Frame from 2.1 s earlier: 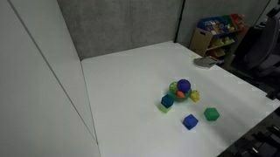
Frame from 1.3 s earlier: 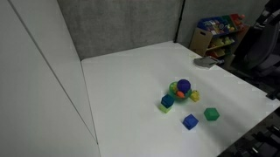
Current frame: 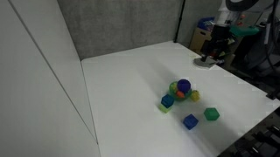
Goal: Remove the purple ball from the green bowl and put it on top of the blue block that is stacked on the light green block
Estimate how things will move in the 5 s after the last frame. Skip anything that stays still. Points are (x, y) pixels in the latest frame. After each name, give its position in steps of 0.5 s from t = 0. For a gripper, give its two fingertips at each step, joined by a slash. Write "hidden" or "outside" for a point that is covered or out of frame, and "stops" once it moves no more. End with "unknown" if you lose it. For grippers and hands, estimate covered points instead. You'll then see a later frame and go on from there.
purple ball: (184, 86) (184, 86) (184, 86) (184, 86) (184, 86) (184, 86) (183, 84) (180, 81) (178, 89) (175, 93) (174, 93)
gripper: (215, 60)/(204, 62) (202, 67)/(192, 69) (200, 68)/(190, 70) (194, 74)/(185, 77) (191, 80)/(182, 85) (189, 83)/(181, 88) (187, 83)/(181, 87) (185, 77)/(178, 81) (182, 85)/(177, 91) (180, 90)/(175, 96) (178, 90)/(173, 97)

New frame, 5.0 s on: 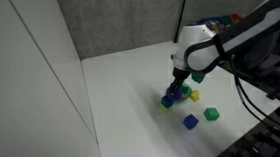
gripper: (178, 90)/(173, 97) (177, 89)/(172, 95) (176, 91)/(171, 97) (176, 91)/(171, 97) (177, 89)/(170, 98) (177, 89)/(170, 97) (177, 87)/(170, 95) (177, 85)/(170, 93) (181, 77)/(174, 84) (198, 67)/(190, 74) (225, 56)/(215, 62)

